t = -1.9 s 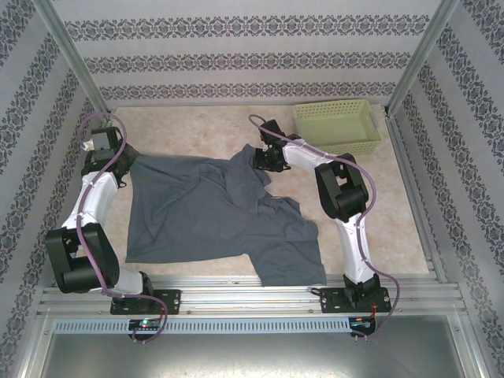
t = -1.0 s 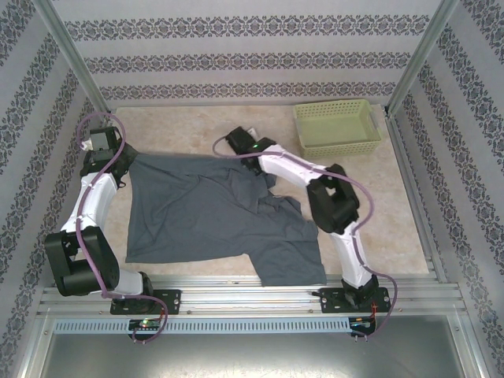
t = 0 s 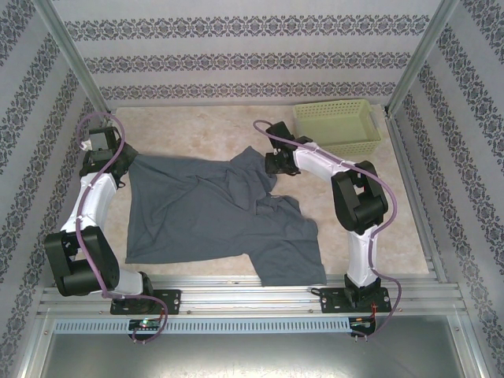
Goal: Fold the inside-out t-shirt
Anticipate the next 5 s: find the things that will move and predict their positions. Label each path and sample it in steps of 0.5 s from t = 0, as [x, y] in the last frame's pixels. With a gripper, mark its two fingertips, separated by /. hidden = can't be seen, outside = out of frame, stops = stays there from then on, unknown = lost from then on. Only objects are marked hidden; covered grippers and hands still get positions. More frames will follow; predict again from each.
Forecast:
dark grey t-shirt: [222, 217] [222, 217] [222, 217] [222, 217] [222, 217] [222, 216] [223, 213] [243, 206] [240, 187] [269, 170] [246, 177]
robot's left gripper: [124, 154]/[124, 154] [124, 154]/[124, 154] [124, 154]/[124, 154] [124, 154]/[124, 154] [124, 154]/[124, 154] [124, 154]/[124, 154] [125, 152]/[125, 152] [142, 159]/[142, 159] [139, 125]/[139, 125] [83, 108]/[83, 108] [122, 101]/[122, 101]
robot's right gripper: [271, 167]/[282, 167] [269, 173]/[276, 174] [272, 170]/[278, 171] [274, 162]/[280, 163] [272, 164]/[279, 165] [267, 169]/[273, 169] [284, 157]/[284, 157] [338, 111]/[338, 111] [363, 113]/[364, 113] [476, 95]/[476, 95] [362, 39]/[362, 39]

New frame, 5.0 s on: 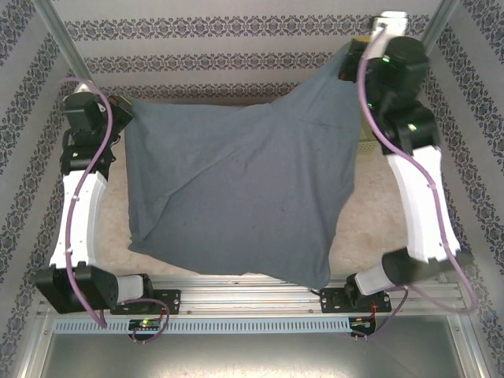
dark grey t-shirt: [246, 177] [236, 176] [233, 184] [229, 175] [249, 195] [252, 204] [254, 208] [254, 207] [254, 207] [249, 187] [257, 154]
robot's left gripper: [123, 102]/[123, 102] [124, 136]/[124, 136] [124, 141]/[124, 141] [119, 131]/[119, 131] [156, 172]/[156, 172] [165, 183]/[173, 176] [162, 197]/[171, 192] [166, 187]/[172, 184] [169, 184]/[172, 183] [144, 153]/[144, 153] [87, 107]/[87, 107]
robot's right gripper: [360, 40]/[360, 40] [286, 65]/[287, 65] [268, 76]/[268, 76] [278, 77]/[278, 77] [321, 114]/[321, 114] [335, 141]/[335, 141] [335, 140]/[335, 140] [338, 140]/[339, 140] [340, 139]/[340, 139] [364, 119]/[364, 120] [423, 61]/[423, 61]

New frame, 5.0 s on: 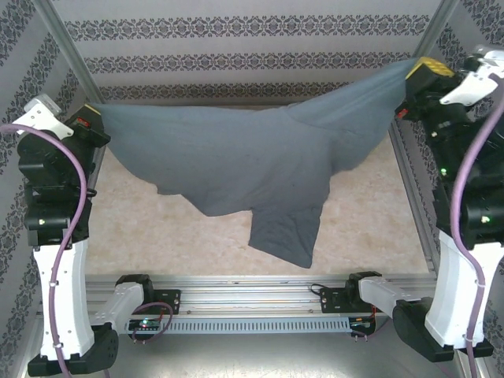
dark grey t-shirt: [257, 154] [261, 158] [225, 181] [213, 181] [217, 179] [219, 179] [220, 183] stops
robot's left gripper: [87, 108]/[87, 108] [52, 112]/[52, 112] [112, 124]/[112, 124] [121, 129]/[121, 129] [113, 145]/[113, 145] [110, 142]/[110, 142] [110, 150]/[112, 149] [110, 158]/[114, 151] [145, 210]/[156, 199] [123, 240]/[132, 228] [126, 241]/[131, 234]
robot's right gripper: [422, 61]/[422, 61] [454, 25]/[454, 25] [290, 61]/[290, 61] [270, 78]/[271, 78] [270, 89]/[270, 89] [281, 93]/[282, 93] [283, 140]/[283, 140] [276, 163]/[287, 163] [275, 209]/[291, 207] [284, 245]/[300, 245] [289, 248]/[294, 248]

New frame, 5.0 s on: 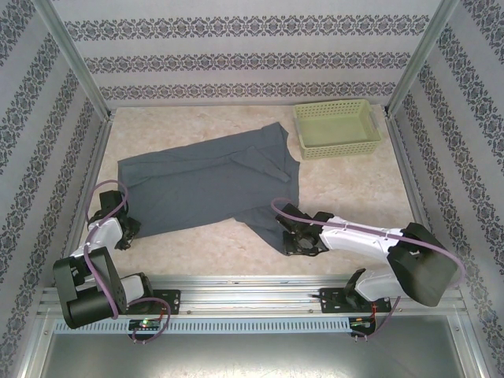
dark grey t-shirt: [220, 185] [215, 184] [213, 178] [217, 169] [217, 167] [217, 168] [217, 170] [218, 175] [218, 180] [227, 185] [243, 191]
robot's left gripper: [126, 241]/[130, 234] [131, 233]/[131, 233] [128, 210]/[128, 210] [120, 188]/[120, 188] [118, 181]/[121, 173] [138, 181]/[144, 172] [145, 185]/[152, 174] [145, 187]/[153, 176] [150, 196]/[158, 185] [176, 207]/[186, 198] [171, 198]/[181, 189]
robot's right gripper: [289, 248]/[294, 248] [303, 225]/[303, 225] [298, 165]/[298, 165] [287, 134]/[287, 134] [274, 127]/[285, 127] [269, 152]/[289, 151] [266, 150]/[287, 151] [265, 155]/[272, 155] [273, 158]/[273, 158] [284, 142]/[284, 142] [294, 138]/[294, 138]

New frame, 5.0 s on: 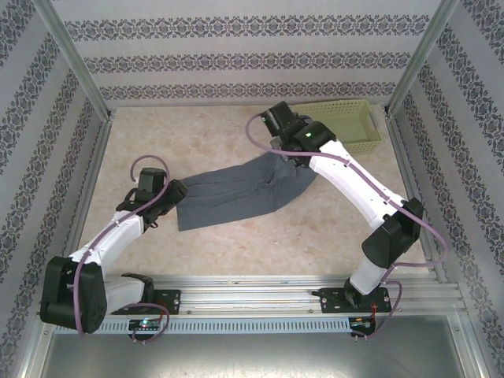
dark grey t-shirt: [243, 191] [226, 196] [223, 198] [224, 198] [224, 198] [224, 198] [236, 198] [242, 208] stops
robot's left gripper: [172, 198]/[182, 189] [177, 212]/[182, 208] [186, 210]/[188, 209] [165, 209]/[172, 204] [204, 182]/[220, 179] [196, 207]/[201, 206] [185, 208]/[187, 207] [188, 192]/[196, 190] [192, 195]/[200, 192] [201, 184]/[201, 184] [200, 181]/[200, 181]
robot's right gripper: [294, 138]/[294, 138] [223, 165]/[223, 165] [206, 185]/[207, 185] [203, 181]/[216, 169] [245, 168]/[261, 162] [237, 171]/[249, 167] [266, 190]/[277, 191] [255, 195]/[272, 194] [237, 179]/[248, 176] [241, 169]/[241, 169] [234, 175]/[243, 172]

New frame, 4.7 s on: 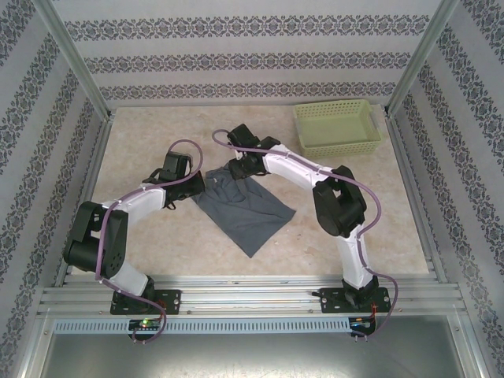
robot's left gripper: [201, 184]/[201, 184] [201, 177]/[201, 177] [201, 176]/[201, 176] [201, 171]/[201, 171] [193, 183]/[193, 183] [179, 187]/[189, 180] [208, 207]/[218, 202] [207, 207]/[211, 205] [198, 197]/[207, 196] [210, 235]/[219, 235] [209, 235]/[218, 235]
robot's right gripper: [236, 172]/[246, 169] [238, 175]/[243, 173] [242, 170]/[242, 170] [249, 143]/[249, 143] [242, 145]/[242, 145] [237, 146]/[247, 141] [258, 186]/[272, 182] [247, 220]/[257, 219] [258, 183]/[271, 184] [261, 182]/[263, 182] [264, 169]/[266, 168]

